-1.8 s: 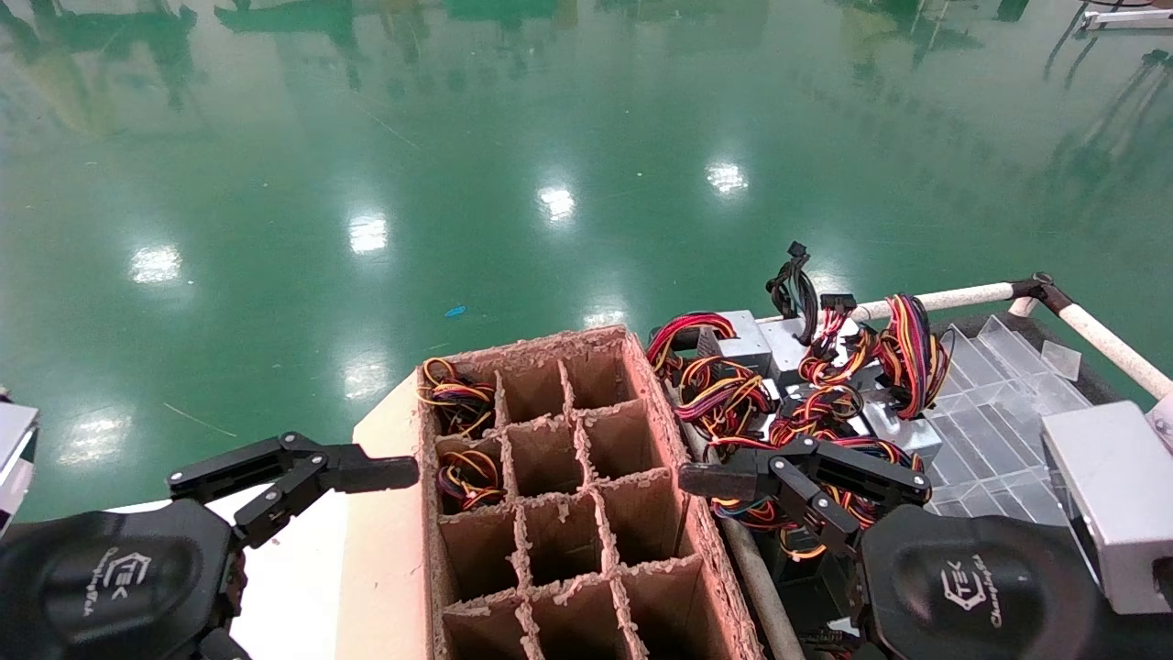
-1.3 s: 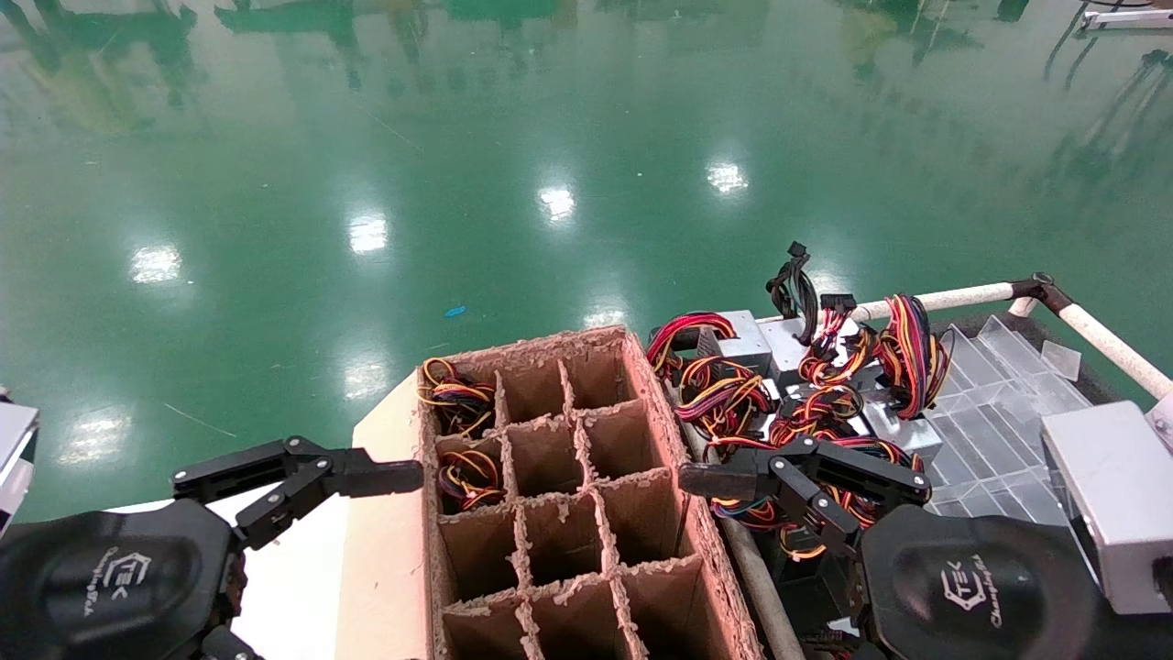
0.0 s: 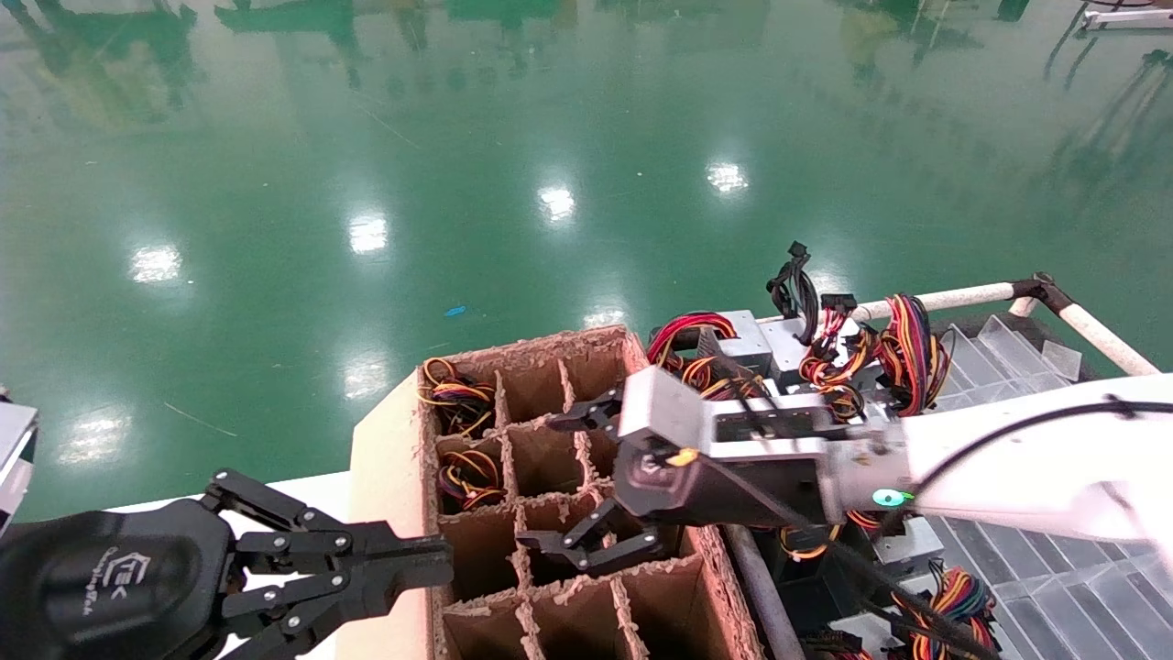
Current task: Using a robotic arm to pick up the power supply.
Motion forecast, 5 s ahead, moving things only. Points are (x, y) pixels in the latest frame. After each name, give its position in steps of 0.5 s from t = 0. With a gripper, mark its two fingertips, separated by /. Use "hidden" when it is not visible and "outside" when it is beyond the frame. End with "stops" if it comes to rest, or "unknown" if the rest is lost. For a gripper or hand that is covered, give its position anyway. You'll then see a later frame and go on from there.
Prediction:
grey power supply with coloured cables: (471, 490) (471, 490) (471, 490) (471, 490) (471, 490) (471, 490) (470, 486) (465, 452) (497, 374) (623, 307) (784, 326)
robot's left gripper: (451, 566)/(450, 542) (451, 559)/(451, 549) (451, 559)/(451, 549) (450, 573)/(450, 536) (441, 615)/(440, 503) (420, 658)/(423, 477) outside/(415, 469) stops
robot's right gripper: (533, 521)/(552, 434) (493, 491)/(518, 416) (465, 507)/(492, 431) (449, 522)/(473, 451) (448, 508)/(466, 463) (457, 496)/(463, 481) (455, 477)/(457, 472) (446, 412)/(448, 408) (488, 265)/(490, 260) (641, 179)/(643, 173) (879, 158)/(881, 152)

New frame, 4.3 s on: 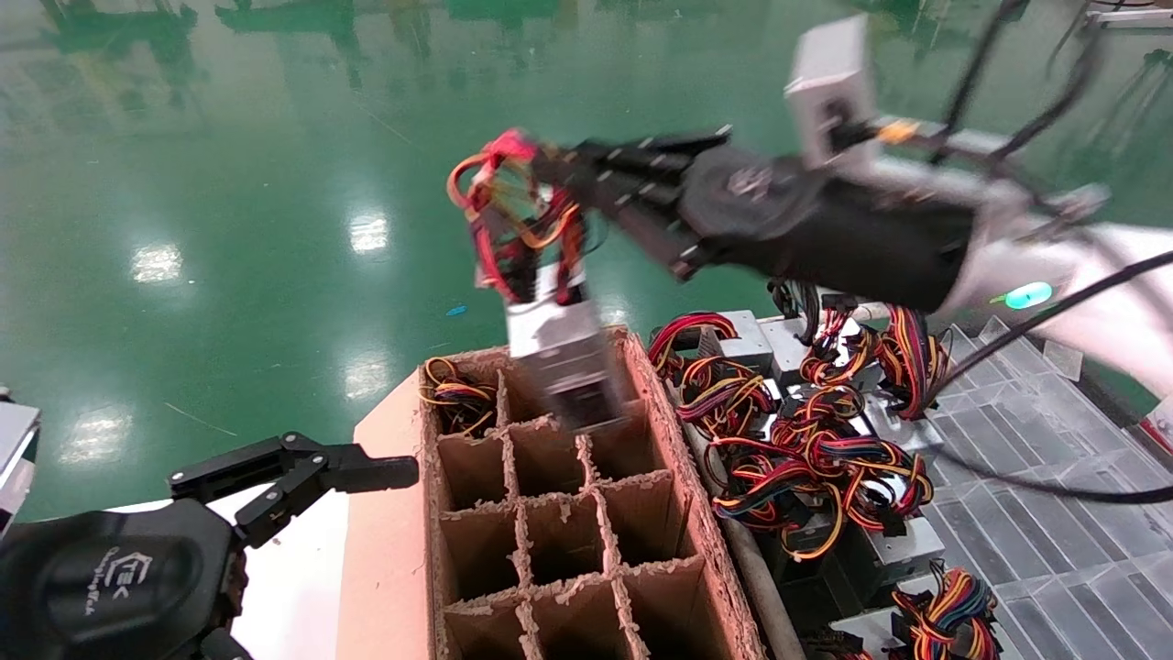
grey power supply with coloured cables: (552, 304) (729, 312) (867, 348) (1004, 383) (982, 437) (958, 459) (982, 475) (1012, 482) (1025, 478) (1001, 455) (977, 433)
robot's right gripper: (566, 197)/(568, 192) (776, 166)/(778, 160) (1030, 172)/(1033, 165) (1100, 269)/(1104, 264) (1020, 349)/(1022, 344) (993, 380)/(996, 376) (1054, 402)/(1057, 400) (1128, 418)/(1132, 416) (1127, 390)/(1131, 388) (1056, 365)/(1060, 363) (1018, 355)/(1022, 353)

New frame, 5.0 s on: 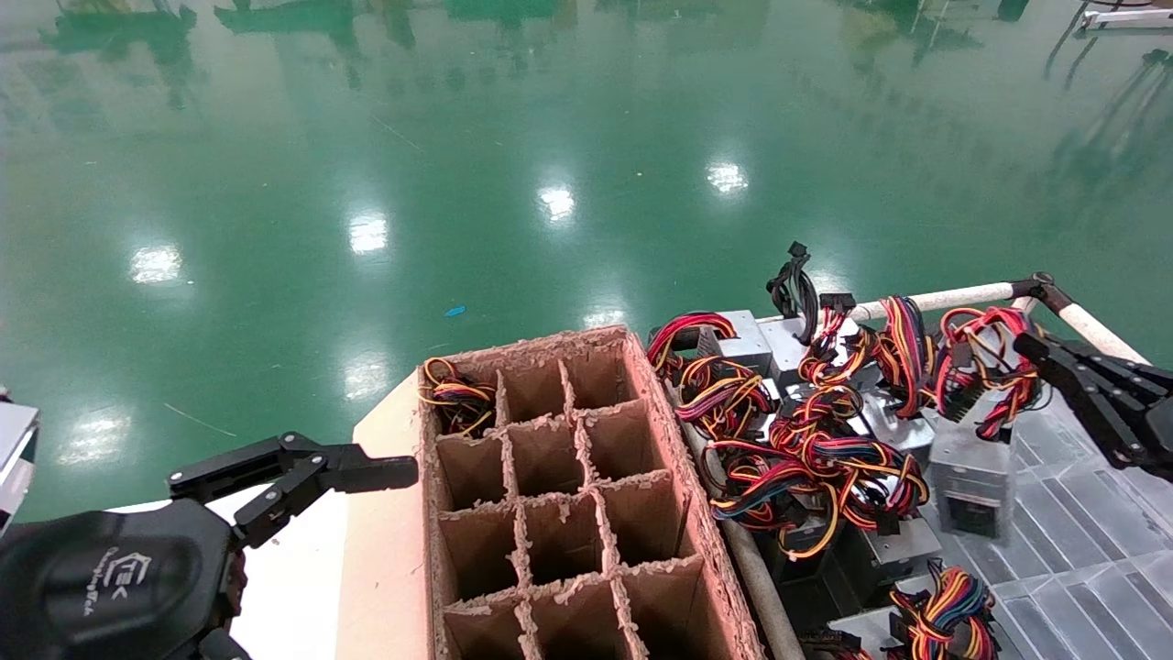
grey power supply with coloured cables: (977, 433) (964, 457) (955, 447) (960, 446) (964, 451) (982, 473) (999, 494) (1010, 506) (1024, 524) (1059, 552) (1059, 551)
robot's right gripper: (1018, 355)/(1022, 353) (1014, 366)/(1017, 364) (999, 357)/(1002, 354) (1008, 360)/(1012, 358) (1013, 369)/(1016, 367) (1042, 401)/(1046, 398) (1087, 429)/(1090, 427) (1102, 455)/(1105, 452) (1170, 505)/outside outside (1094, 446)/(1098, 445)

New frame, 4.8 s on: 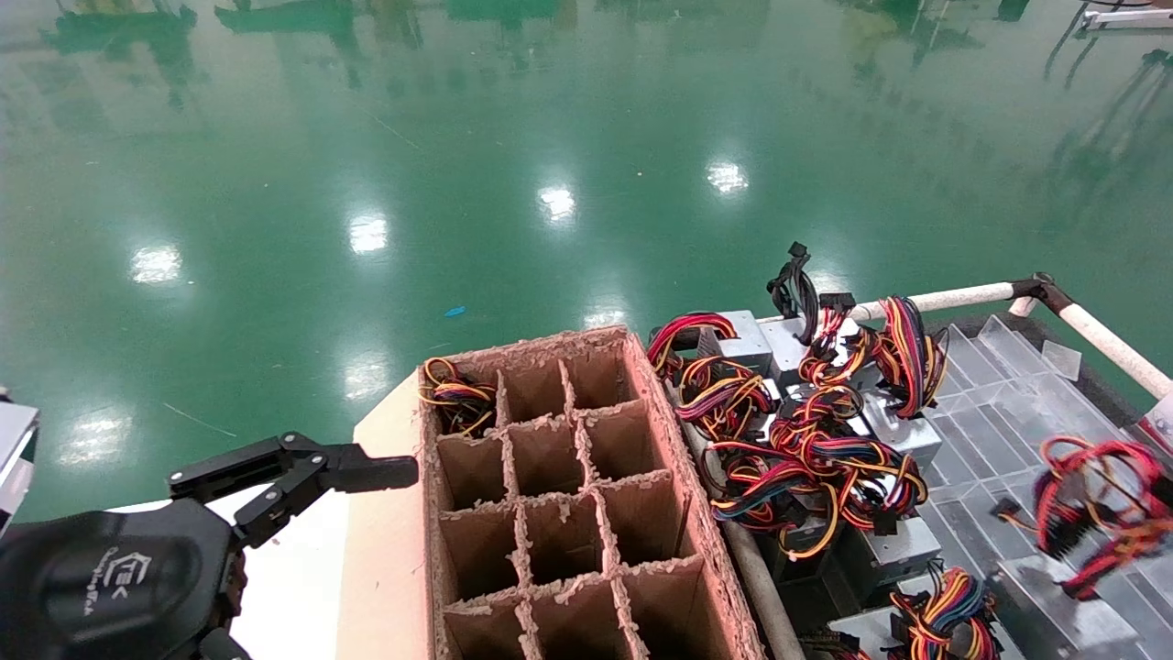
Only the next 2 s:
grey power supply with coloured cables: (1080, 568) (1029, 526) (979, 483) (960, 473) (955, 484)
robot's right gripper: (1143, 477)/(1147, 476) (1037, 413)/(1040, 412) (1005, 393)/(1009, 391) (1005, 397)/(1009, 395) (1010, 401)/(1014, 399)

